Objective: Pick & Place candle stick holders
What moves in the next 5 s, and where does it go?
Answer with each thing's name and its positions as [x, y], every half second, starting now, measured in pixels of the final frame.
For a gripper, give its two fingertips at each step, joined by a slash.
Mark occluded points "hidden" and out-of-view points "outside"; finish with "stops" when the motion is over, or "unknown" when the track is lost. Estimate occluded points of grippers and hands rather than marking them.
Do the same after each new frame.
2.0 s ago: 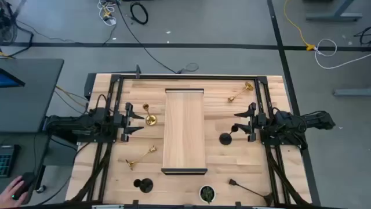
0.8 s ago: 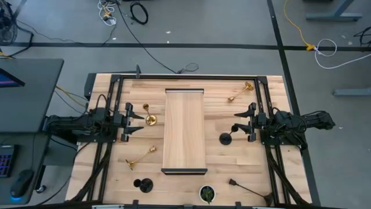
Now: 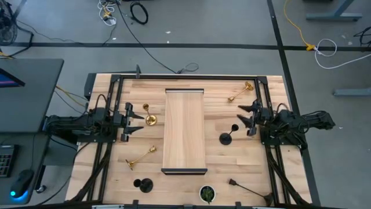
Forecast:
robot's right gripper: [237, 113]/[238, 105] [249, 97]/[253, 91] [236, 95]/[241, 86] [234, 88]/[236, 80] [240, 96]/[240, 89] [237, 99]/[236, 92] [237, 102]/[236, 95] [237, 101]/[236, 95] [237, 98]/[237, 98] [237, 99]/[237, 99] [225, 96]/[225, 95]

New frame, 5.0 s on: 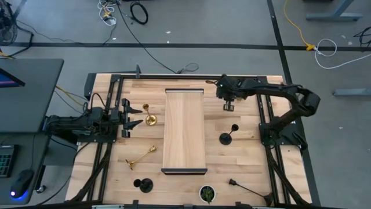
gold candlestick holder: hidden [222, 86] [208, 90] [195, 94] [189, 95] [187, 95] stops
robot's right gripper: [225, 96]/[225, 95] [219, 85]/[220, 84] [211, 88]/[211, 87] [193, 93]/[193, 93] [184, 92]/[184, 92] [185, 89]/[185, 89] [184, 91]/[184, 91] stops

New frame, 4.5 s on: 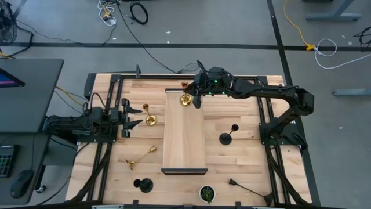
robot's right gripper: [183, 90]/[184, 87] [183, 93]/[185, 88] [194, 93]/[196, 86] [221, 108]/[223, 102] [240, 125]/[241, 120] [237, 135]/[237, 130] [232, 136]/[232, 132] [228, 135]/[228, 130] [228, 135]/[228, 130] [228, 134]/[228, 131] [228, 131]/[228, 131]

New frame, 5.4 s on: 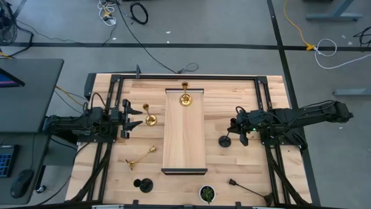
short black candlestick holder: [227, 134] [228, 129] [217, 135] [207, 141] [199, 146] [192, 153] [188, 156] stops
robot's right gripper: [227, 131]/[227, 131] [228, 126]/[228, 126] [222, 121]/[222, 121] [207, 137]/[207, 137] [194, 155]/[194, 155] [189, 155]/[189, 155] [188, 155]/[188, 155] [187, 157]/[187, 156] [187, 157]/[187, 156] [187, 161]/[186, 156] [190, 161]/[188, 154]

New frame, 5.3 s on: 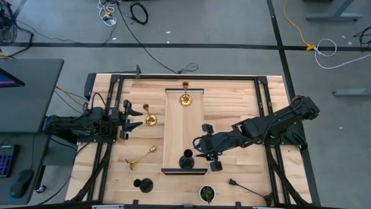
tall black candlestick holder: [252, 192] [252, 192] [252, 192] [252, 192] [252, 192] [252, 192] [252, 192] [252, 192] [252, 189] [253, 188] [252, 183]
robot's right gripper: [196, 156]/[195, 149] [222, 163]/[222, 157] [233, 182]/[232, 178] [243, 192]/[243, 188] [246, 190]/[246, 183] [246, 189]/[247, 183] [243, 191]/[243, 185] [240, 190]/[240, 185] [240, 189]/[239, 186] [241, 188]/[241, 187] [242, 182]/[242, 182]

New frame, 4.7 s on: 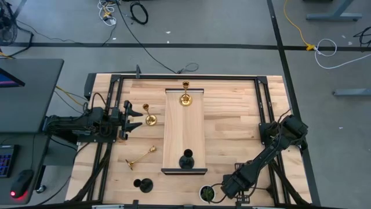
tall black candlestick holder: [253, 188] [251, 180] [237, 169] [223, 158] [213, 154] [210, 158] [207, 158] [205, 159] [204, 159] stops
robot's right gripper: [241, 186]/[241, 186] [239, 179]/[239, 179] [223, 168]/[223, 168] [212, 151]/[212, 151] [211, 150]/[211, 149] [212, 155]/[212, 155] [208, 156]/[208, 156] [206, 158]/[206, 157] [205, 158]/[205, 158] [203, 158]/[203, 158] [202, 162]/[202, 161]

